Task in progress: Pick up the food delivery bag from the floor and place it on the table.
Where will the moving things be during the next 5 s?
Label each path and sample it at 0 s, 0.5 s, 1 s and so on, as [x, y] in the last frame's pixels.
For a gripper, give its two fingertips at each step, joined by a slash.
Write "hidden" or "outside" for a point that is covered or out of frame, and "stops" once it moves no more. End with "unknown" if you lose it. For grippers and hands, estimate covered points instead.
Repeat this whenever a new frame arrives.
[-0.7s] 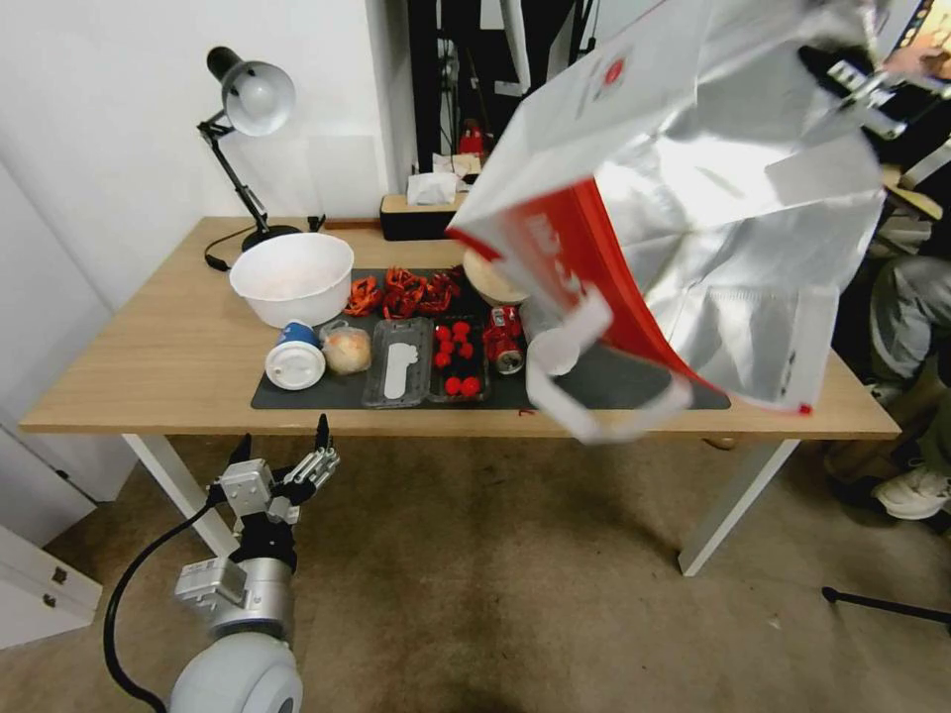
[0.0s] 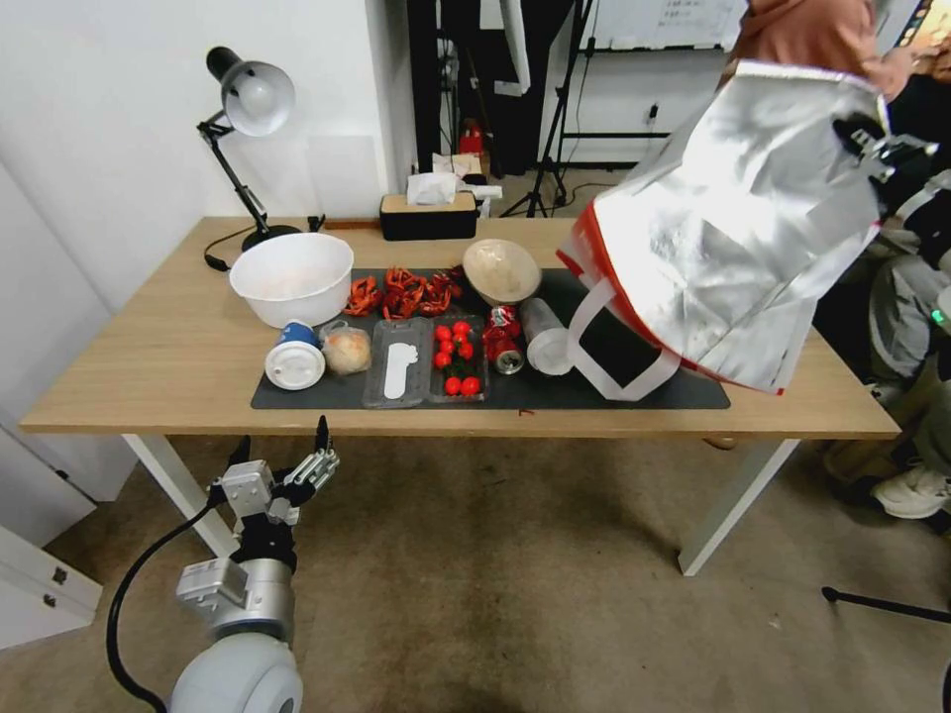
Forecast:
red and white delivery bag: [728, 232] [727, 242] [725, 253] [731, 250] [727, 271] [729, 276] stops
robot's right gripper: [841, 126]/[841, 126] [830, 173]/[830, 173] [831, 201]/[831, 201] [836, 201]/[836, 200] [829, 217]/[814, 197] [854, 228]/[803, 193] [854, 174]/[781, 165] [856, 145]/[773, 153] [781, 186]/[691, 203] [792, 306]/[694, 309] [777, 417]/[685, 407]

